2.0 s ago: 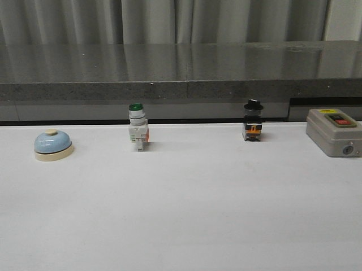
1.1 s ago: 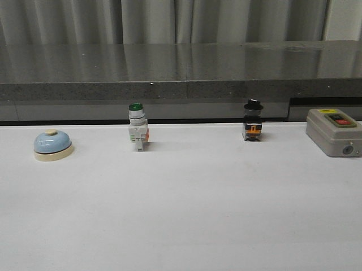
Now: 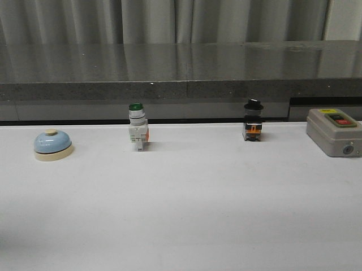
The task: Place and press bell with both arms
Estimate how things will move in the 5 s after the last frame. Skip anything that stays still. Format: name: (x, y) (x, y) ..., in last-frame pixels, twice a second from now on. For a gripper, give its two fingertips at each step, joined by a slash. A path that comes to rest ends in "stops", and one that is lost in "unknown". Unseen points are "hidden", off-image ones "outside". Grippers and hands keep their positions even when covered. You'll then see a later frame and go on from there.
blue bell with cream base: (53, 145) (53, 145) (53, 145) (53, 145) (53, 145) (53, 145) (44, 128) (62, 93) (123, 104) (181, 166) (204, 194)
robot's left gripper: outside outside outside (19, 99)/(59, 99) (34, 134)/(71, 134) (34, 152)/(70, 152) (36, 144)/(62, 144) (30, 90)/(60, 90) (124, 106)/(153, 109) (192, 179)/(222, 192) (186, 195)/(226, 215)

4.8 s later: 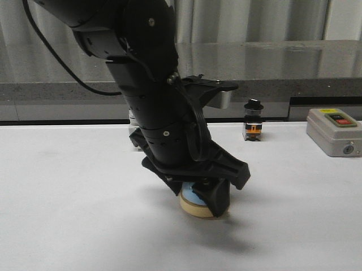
robot's left gripper: (191, 196)/(221, 211) (183, 190)/(228, 212) (101, 134)/(145, 143) outside outside outside outside outside stops

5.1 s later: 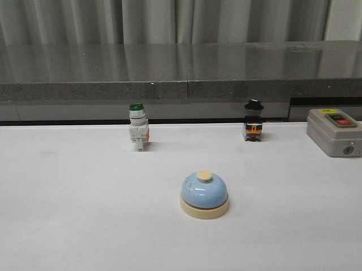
robot's right gripper: outside outside outside outside outside (321, 119)/(321, 119) (223, 144)/(223, 144) (202, 153)/(202, 153) (201, 152)/(201, 152) (204, 178)/(204, 178) (206, 117)/(206, 117)

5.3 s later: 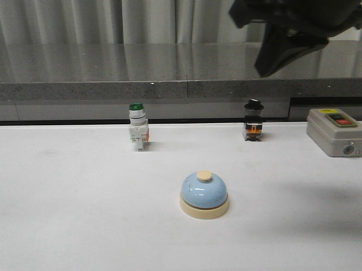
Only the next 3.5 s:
robot's right gripper: (259, 71)/(259, 71) outside outside outside outside outside stops

